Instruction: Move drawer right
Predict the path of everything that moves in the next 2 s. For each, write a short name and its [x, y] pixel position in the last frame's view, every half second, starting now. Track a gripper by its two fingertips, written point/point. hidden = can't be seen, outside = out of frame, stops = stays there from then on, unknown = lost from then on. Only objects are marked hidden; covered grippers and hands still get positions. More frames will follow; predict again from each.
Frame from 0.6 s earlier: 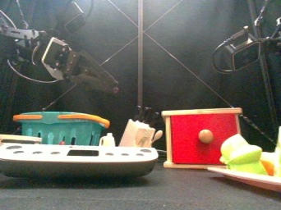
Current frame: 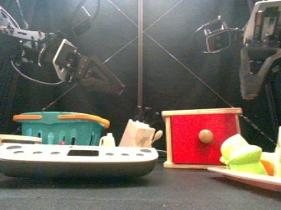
left gripper: [119, 93]/[124, 87] [115, 85]/[118, 81] [108, 93]/[110, 90] stops
right gripper: [246, 98]/[254, 97] [183, 89]/[187, 89] [148, 101]/[151, 101] [153, 115]/[157, 116] [157, 123]/[160, 124]

